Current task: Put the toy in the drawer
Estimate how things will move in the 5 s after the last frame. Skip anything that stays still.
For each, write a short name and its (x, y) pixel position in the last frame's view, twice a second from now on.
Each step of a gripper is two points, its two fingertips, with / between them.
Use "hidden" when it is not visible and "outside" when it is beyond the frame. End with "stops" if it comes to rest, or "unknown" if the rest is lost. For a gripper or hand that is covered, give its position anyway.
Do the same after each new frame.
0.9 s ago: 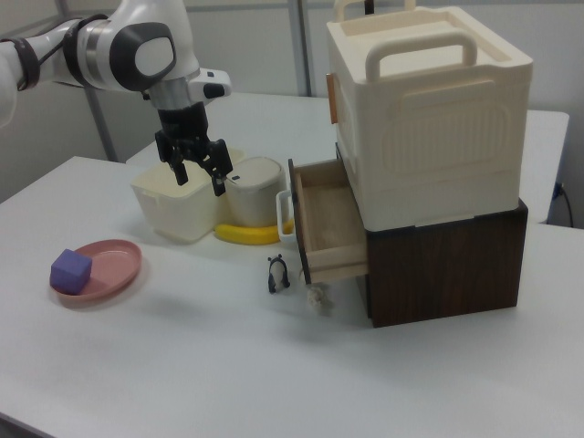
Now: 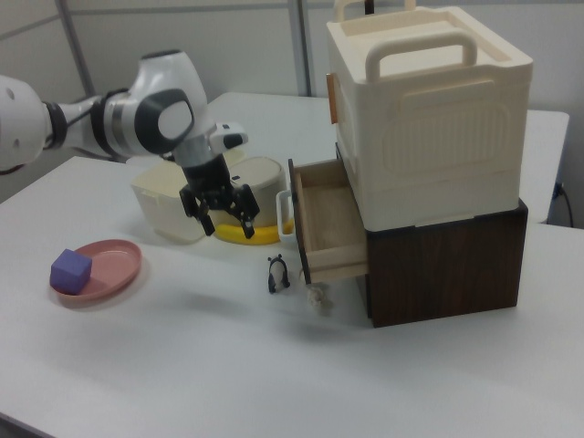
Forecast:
black and white panda toy: (277, 274) (274, 273) (270, 272) (266, 272) (266, 271) (260, 265) (250, 255) (266, 220) (288, 179) (322, 203) (349, 223)
gripper: (250, 235)/(213, 233) (269, 259)/(236, 264) (276, 276)/(257, 279) (277, 270)/(249, 275) (270, 261)/(235, 265) (276, 268)/(246, 272) (266, 265)/(251, 266) (230, 207)/(213, 207) (302, 183)/(284, 185) (326, 200)/(298, 202) (261, 189)/(224, 186)

